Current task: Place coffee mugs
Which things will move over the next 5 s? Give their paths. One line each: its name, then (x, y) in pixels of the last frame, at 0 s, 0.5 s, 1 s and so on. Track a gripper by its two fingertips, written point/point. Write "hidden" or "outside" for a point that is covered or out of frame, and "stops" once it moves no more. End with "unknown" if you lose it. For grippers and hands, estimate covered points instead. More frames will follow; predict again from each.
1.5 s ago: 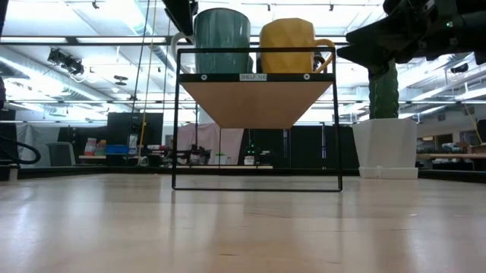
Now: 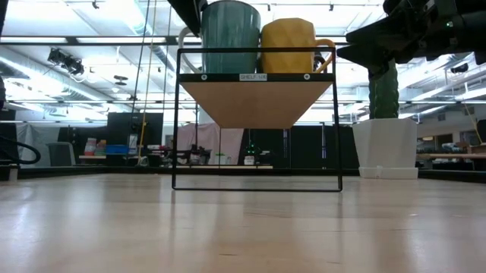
robot's left gripper: (207, 28)/(205, 24) (208, 29)/(204, 24) (211, 8)/outside outside outside (202, 5)/outside (160, 32)/(156, 23) (147, 22)/(140, 13) (126, 11)/outside outside (102, 1)/outside
robot's right gripper: (347, 37)/(338, 51) (347, 37)/(338, 51) (356, 30)/(345, 45) (372, 27)/(360, 42) (391, 24)/(376, 38) (389, 12)/(376, 28) (380, 41)/(372, 54) (386, 36)/(375, 52) stops

